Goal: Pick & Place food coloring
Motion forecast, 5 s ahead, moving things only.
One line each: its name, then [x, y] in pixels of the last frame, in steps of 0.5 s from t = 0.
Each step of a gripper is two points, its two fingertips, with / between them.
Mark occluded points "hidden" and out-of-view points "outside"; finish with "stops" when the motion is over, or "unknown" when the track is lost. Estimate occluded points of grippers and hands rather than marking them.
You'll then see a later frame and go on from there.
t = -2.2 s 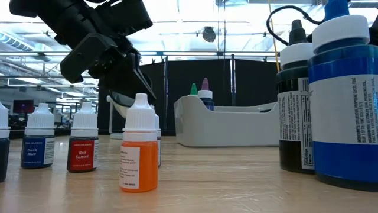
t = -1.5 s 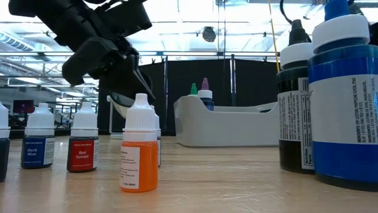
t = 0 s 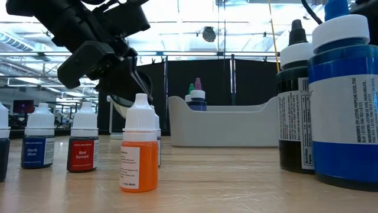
large black food coloring bottle: [301, 105] [301, 105] [301, 105] [301, 105] [301, 105] [301, 105] [301, 105] [301, 105] [298, 105] [294, 105] [288, 105]
large blue food coloring bottle: [347, 101] [347, 101] [347, 101] [347, 101] [347, 101] [347, 101] [347, 101] [347, 101] [344, 101] [340, 101] [337, 101]
robot's left gripper: [153, 101]/[152, 102] [148, 102]/[148, 102] [143, 101]/[142, 102] [140, 99]/[140, 100] [139, 96]/[138, 97] [146, 88]/[145, 89] stops
robot's right gripper: [274, 115]/[275, 117] [286, 117]/[285, 120] [368, 89]/[354, 96] outside outside outside outside outside/[350, 139] outside/[336, 152] [354, 144]/[320, 153] [357, 144]/[318, 156]

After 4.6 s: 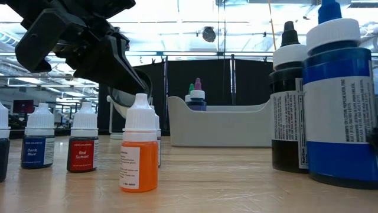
large black food coloring bottle: [293, 105] [286, 105] [286, 105] [286, 105] [286, 105] [286, 105] [286, 105] [286, 105] [286, 105] [286, 105] [280, 106]
large blue food coloring bottle: [340, 101] [336, 101] [337, 101] [325, 99] [319, 98] stops
robot's left gripper: [146, 89]/[145, 90] [146, 89]/[145, 90] [146, 89]/[145, 90] [146, 89]/[145, 90] [160, 64]/[159, 64] [172, 56]/[171, 55] [222, 73]/[222, 73] [243, 106]/[243, 106] [244, 103]/[244, 103] [251, 95]/[251, 95] [259, 115]/[259, 115]
robot's right gripper: [352, 144]/[318, 153] [358, 145]/[319, 156] [353, 154]/[323, 158] [344, 150]/[327, 151] [348, 140]/[334, 141] [334, 125]/[326, 125] [342, 138]/[336, 138] [348, 164]/[330, 157] [315, 181]/[296, 168] [311, 180]/[293, 166] [287, 172]/[276, 160]

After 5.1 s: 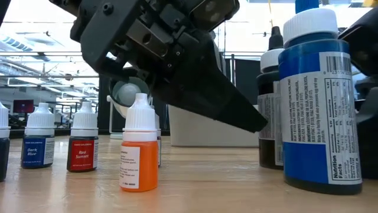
large black food coloring bottle: [278, 106] [273, 107] [276, 106] [277, 85] [274, 36] [254, 7] [229, 42] [233, 54] [246, 34] [258, 15] [264, 4]
robot's left gripper: [259, 114]/[259, 114] [260, 114]/[260, 114] [259, 116]/[259, 116] [259, 104]/[259, 104] [233, 99]/[232, 99] [181, 88]/[180, 88] [165, 97]/[164, 98] [171, 98]/[168, 99] outside outside outside
robot's right gripper: [282, 171]/[273, 159] [270, 169]/[263, 160] [265, 171]/[259, 162] [256, 140]/[252, 135] [263, 84]/[258, 86] [234, 40]/[236, 44] [217, 83]/[221, 83] [219, 87]/[221, 89] [245, 39]/[240, 46] [258, 22]/[251, 30] [239, 47]/[234, 52]

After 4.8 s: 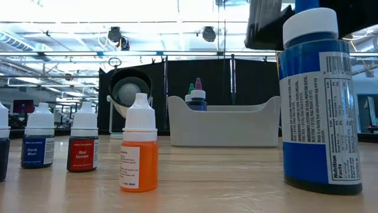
large black food coloring bottle: [265, 4] [262, 4] [259, 5] [258, 8] [257, 8] [257, 8] [261, 18] [250, 31] [222, 60] [219, 75] [224, 74]
robot's right gripper: [246, 40]/[241, 46] [238, 41]/[233, 48] [237, 40]/[232, 47] [235, 10]/[227, 24] outside/[226, 9] outside/[228, 3] [238, 3]/[230, 14] [227, 22]/[224, 26] [202, 64]/[204, 65] [202, 73]/[204, 73] [214, 73]/[215, 76]

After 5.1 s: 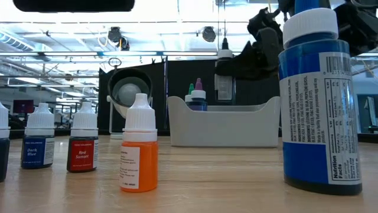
large black food coloring bottle: [225, 73] [220, 89] [216, 101] [217, 104] [219, 106] [220, 110] stops
robot's left gripper: outside outside outside outside outside outside outside outside [164, 15]/[162, 14] outside outside
robot's right gripper: [210, 74]/[211, 76] [206, 92]/[208, 94] [204, 107]/[207, 108] [204, 109]/[207, 110] [205, 97]/[208, 100] [220, 47]/[221, 53] [276, 1]/[265, 14] [296, 36]/[290, 41] [299, 65]/[298, 66] stops

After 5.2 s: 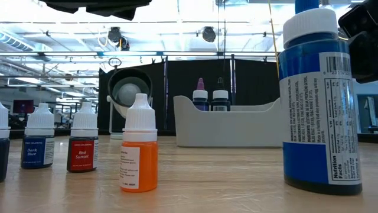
robot's left gripper: outside outside outside outside [171, 31]/[170, 31] [176, 47]/[176, 48] [170, 18]/[168, 18] outside outside outside [125, 22]/[125, 22]
robot's right gripper: [299, 67]/[299, 67] [298, 66]/[298, 66] [298, 66]/[298, 66] [298, 64]/[297, 64] [295, 73]/[295, 73] [289, 81]/[289, 82] [291, 84]/[291, 85] [290, 86]/[290, 86] [288, 71]/[288, 71] [251, 55]/[251, 55] [253, 36]/[253, 36]

